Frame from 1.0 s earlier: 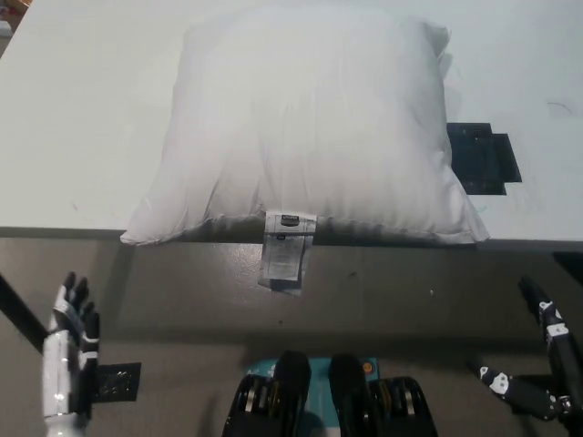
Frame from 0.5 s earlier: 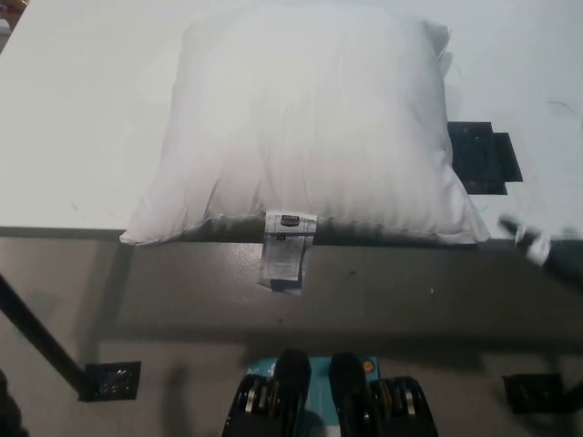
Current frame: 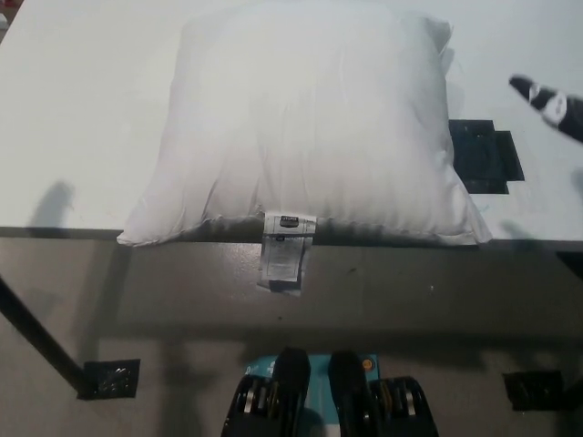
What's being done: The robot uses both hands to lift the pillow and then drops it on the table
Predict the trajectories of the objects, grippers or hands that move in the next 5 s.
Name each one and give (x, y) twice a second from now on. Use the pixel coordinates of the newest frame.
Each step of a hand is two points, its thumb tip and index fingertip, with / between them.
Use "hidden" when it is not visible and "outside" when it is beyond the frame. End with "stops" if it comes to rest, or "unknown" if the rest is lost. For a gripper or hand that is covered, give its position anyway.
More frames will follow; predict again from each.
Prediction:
white pillow: (308, 127) (308, 127) (308, 127) (308, 127) (307, 127) (300, 126) (287, 125) (290, 120) (297, 106) (308, 67) (312, 59)
left robot hand: outside outside outside (151, 46)/(134, 38) (169, 85)/(155, 87) (160, 101)/(153, 111) (159, 104)/(159, 121) (174, 111)/(177, 122) (171, 117)/(179, 114) (133, 60)/(148, 60) outside
right robot hand: (512, 81)/(581, 5) (486, 17)/(581, 0) (458, 52)/(530, 0) (438, 94)/(483, 41) (426, 122)/(460, 76) (406, 132)/(431, 89) (379, 141)/(402, 99) (379, 144)/(400, 102) (394, 135)/(420, 87) (428, 80)/(463, 16) outside

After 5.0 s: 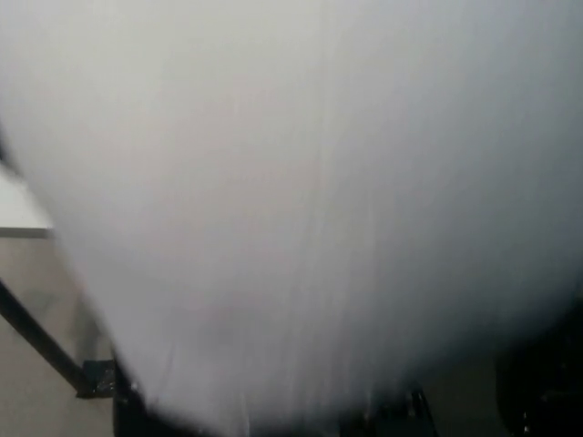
white pillow: (312, 59) (310, 48) (339, 24) (326, 27) (305, 80) (310, 118) (310, 127) (311, 129) (312, 130) stops
left robot hand: outside outside outside (171, 0)/(155, 0) (169, 48)/(152, 60) (181, 95)/(166, 96) (177, 101)/(162, 97) (138, 65)/(124, 42) (80, 111)/(71, 58) (75, 271)/(69, 232) (96, 342)/(93, 311)
right robot hand: outside outside outside (433, 18)/(470, 0) (407, 85)/(440, 28) (410, 113)/(431, 52) (414, 118)/(428, 58) (435, 97)/(491, 10) (483, 141)/(546, 29) (512, 297)/(566, 206) (491, 370)/(533, 276)

